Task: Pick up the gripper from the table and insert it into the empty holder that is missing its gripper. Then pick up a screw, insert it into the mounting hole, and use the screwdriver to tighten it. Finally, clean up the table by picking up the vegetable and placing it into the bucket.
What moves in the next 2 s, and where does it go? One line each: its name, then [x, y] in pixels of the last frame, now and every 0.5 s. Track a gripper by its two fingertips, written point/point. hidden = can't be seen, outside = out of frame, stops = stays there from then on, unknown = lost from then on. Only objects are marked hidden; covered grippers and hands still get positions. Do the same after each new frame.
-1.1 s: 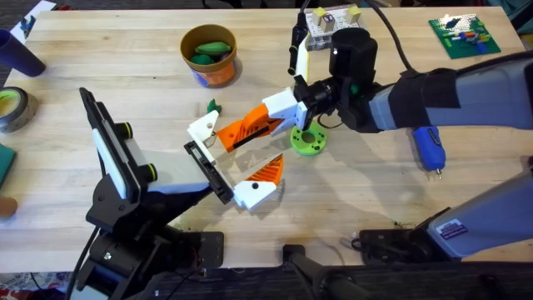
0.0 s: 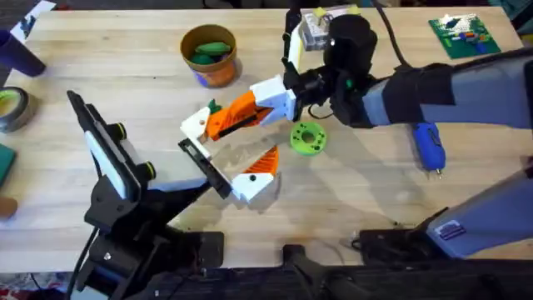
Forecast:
orange gripper finger: [226, 119] [221, 118] [214, 113] stops
left gripper: [208, 108]/[277, 145] [205, 107]/[274, 141] [201, 106]/[271, 137] stops
right gripper: [212, 136]/[217, 139] [206, 136]/[211, 138] [198, 134]/[203, 137] stops

